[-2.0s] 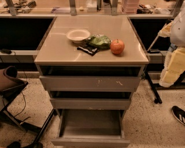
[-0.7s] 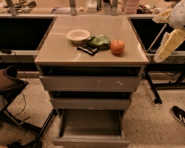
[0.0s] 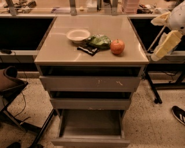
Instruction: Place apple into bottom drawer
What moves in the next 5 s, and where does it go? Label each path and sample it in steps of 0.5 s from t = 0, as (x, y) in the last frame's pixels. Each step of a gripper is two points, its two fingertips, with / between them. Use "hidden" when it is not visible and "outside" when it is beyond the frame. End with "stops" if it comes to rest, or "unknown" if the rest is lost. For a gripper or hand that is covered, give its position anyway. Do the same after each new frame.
robot gripper: (153, 58)/(152, 22) (141, 58)/(140, 27) (129, 57)/(127, 32) (121, 57)/(121, 36) (123, 58)/(125, 39) (121, 58)/(124, 39) (117, 56)/(118, 37) (116, 57)/(118, 39) (115, 58)/(117, 41) (114, 57)/(116, 41) (113, 55)/(115, 43)

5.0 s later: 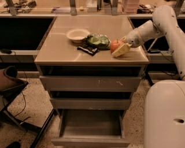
red apple: (117, 47) (126, 48) (138, 50) (145, 51) (145, 60) (142, 61) (132, 71) (116, 95) (108, 119) (109, 123) (107, 123)
robot gripper: (113, 55)/(115, 43) (122, 57)/(124, 44) (134, 60)/(136, 45) (139, 63)/(143, 45) (136, 71)/(143, 52) (133, 73)/(140, 54) (124, 83)/(130, 64) (110, 106)/(115, 89) (103, 128)/(108, 113) (104, 132)/(108, 117) (102, 131)/(106, 118)

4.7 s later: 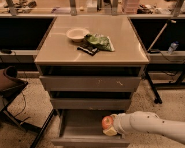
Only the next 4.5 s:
red apple: (108, 123) (106, 123) (106, 124) (106, 124) (106, 125) (105, 126) (105, 126) (105, 126) (106, 128) (109, 131)
robot gripper: (104, 132)/(108, 117) (101, 131)/(105, 118) (100, 130)/(105, 120) (101, 130)/(106, 121) (101, 130)/(106, 122) (100, 131)/(105, 122) (100, 131)/(105, 123) (101, 131)/(105, 123) (100, 132)/(105, 123) (98, 134)/(105, 122)

